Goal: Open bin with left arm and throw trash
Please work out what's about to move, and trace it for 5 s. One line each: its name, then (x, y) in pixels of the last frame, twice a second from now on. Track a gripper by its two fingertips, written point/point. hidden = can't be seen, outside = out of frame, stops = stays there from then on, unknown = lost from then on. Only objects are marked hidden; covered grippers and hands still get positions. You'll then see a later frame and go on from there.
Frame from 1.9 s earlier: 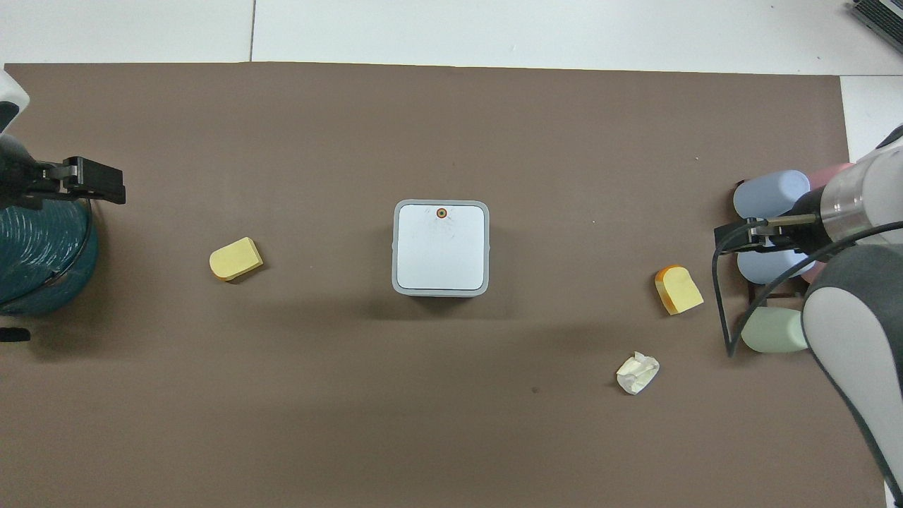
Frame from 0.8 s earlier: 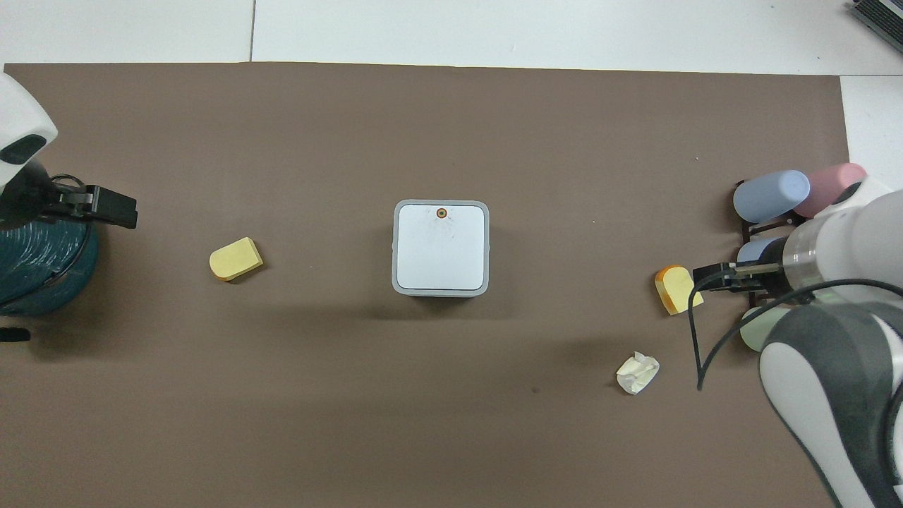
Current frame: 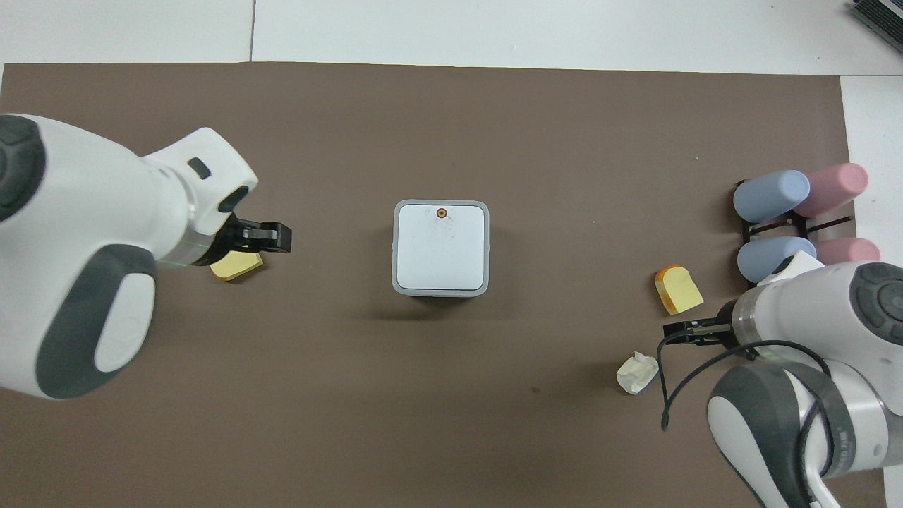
white bin lid: (440, 247) (440, 247) (440, 247) (440, 247) (440, 279) stops
crumpled white paper: (638, 373) (638, 373) (638, 373) (632, 370) (621, 324) (603, 246) (493, 207) (432, 231) (426, 261) (426, 262) hidden
yellow bread piece: (236, 258) hidden (236, 258) (236, 258) hidden (236, 258) (236, 258) (236, 258) (232, 246) (312, 241) (436, 242)
robot's left gripper: (283, 242)/(233, 240) (403, 243)/(385, 242) (440, 227)/(427, 227) (452, 224)/(440, 224) (383, 182)/(369, 184) (290, 166)/(272, 166) (244, 222)/(197, 201) (255, 264)/(220, 231) (239, 241)/(232, 234) (277, 195)/(273, 193) (421, 243)/(416, 243)
robot's right gripper: (732, 332)/(674, 335) (690, 344)/(636, 347) (657, 372)/(606, 375) (639, 369)/(615, 371) (625, 329)/(624, 329) (605, 244)/(604, 244) (501, 201)/(500, 201) (441, 223)/(440, 222) (457, 246)/(431, 225) (527, 220)/(478, 194) (593, 238)/(543, 228)

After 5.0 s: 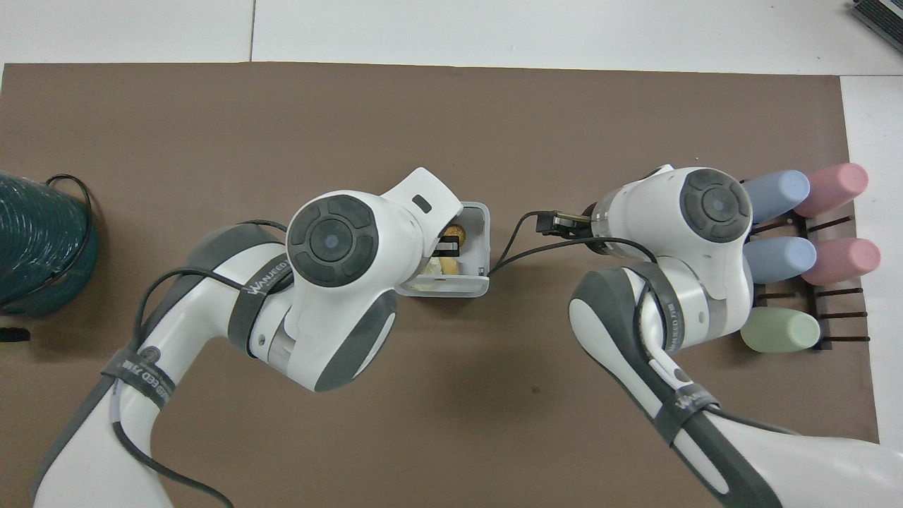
yellow bread piece: (444, 243) hidden hidden (418, 250) stops
bread piece with orange crust: hidden (679, 289) (679, 289) (674, 289) (677, 269) (647, 227) (577, 204) (503, 208) (454, 225) (438, 226) (447, 243)
robot's left gripper: (424, 245)/(419, 245) (455, 234)/(424, 238) (473, 221)/(414, 229) (391, 191)/(326, 201) (189, 170)/(115, 167) (105, 182)/(26, 180) (118, 183)/(41, 177) (145, 184)/(70, 176) stops
robot's right gripper: (598, 238)/(548, 229) (684, 219)/(636, 232) (691, 271)/(649, 292) (683, 284)/(665, 294) (680, 274)/(678, 275) (659, 224)/(656, 226) (580, 204)/(577, 204) (502, 209)/(499, 208) (455, 225)/(452, 224) (466, 237)/(437, 223) (487, 245)/(437, 219)

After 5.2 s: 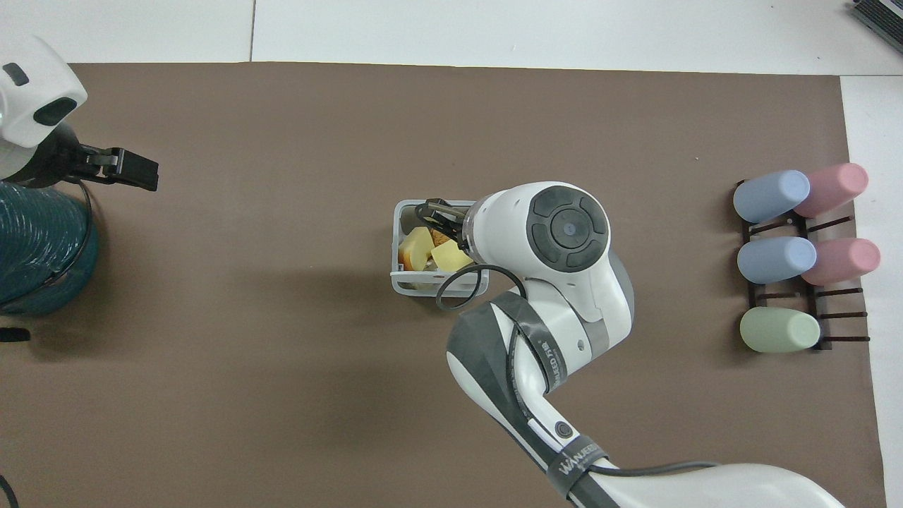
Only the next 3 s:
robot's right gripper: (489, 245)/(439, 220) (552, 226)/(499, 204) (687, 226)/(626, 210) (780, 226)/(710, 216) (804, 223)/(731, 212) (834, 221)/(761, 214) (831, 231)/(758, 224)

